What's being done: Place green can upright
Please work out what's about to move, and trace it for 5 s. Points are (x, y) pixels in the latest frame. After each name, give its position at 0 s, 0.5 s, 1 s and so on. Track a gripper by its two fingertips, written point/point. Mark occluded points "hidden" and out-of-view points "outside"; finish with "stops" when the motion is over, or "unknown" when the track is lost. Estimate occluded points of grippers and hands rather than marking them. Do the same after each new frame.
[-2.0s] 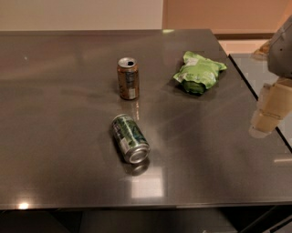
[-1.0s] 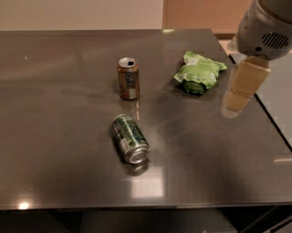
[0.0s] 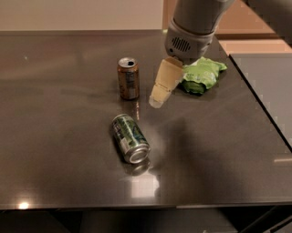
green can: (130, 139) (130, 139) (130, 139) (130, 139) (130, 139) (130, 139) (130, 139) (130, 139) (131, 134) (132, 124) (132, 109)
robot gripper: (155, 105)/(190, 58) (139, 108)/(183, 67) (122, 111)/(176, 76) (108, 115)/(169, 84) (99, 126)/(162, 94) (94, 137)/(158, 105) (94, 146)/(159, 114) (106, 146)/(149, 125) (114, 138)/(143, 124) (115, 125)/(141, 113) (116, 109)/(136, 98)

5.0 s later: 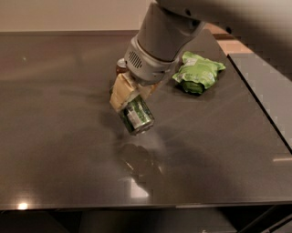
green can: (132, 109) (128, 102) (125, 101) (130, 108) (139, 111) (139, 111) (141, 109) (147, 108) (154, 110) (160, 112) (166, 116)
robot gripper: (116, 109)/(136, 98) (113, 100)/(129, 90) (111, 99)/(126, 87) (117, 106)/(129, 92) (127, 112)/(137, 97) (127, 113)/(137, 97) (130, 112)/(138, 94) (138, 113)/(145, 93) (147, 115)/(153, 95) (155, 119)/(160, 98) (161, 123)/(166, 102)

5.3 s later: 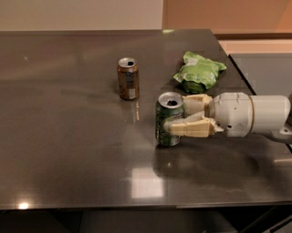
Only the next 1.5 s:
green can: (170, 119) (173, 123) (175, 125) (176, 128)
robot gripper: (166, 127)/(170, 105) (169, 131)/(174, 108) (171, 135)/(176, 110) (172, 138)/(177, 112)

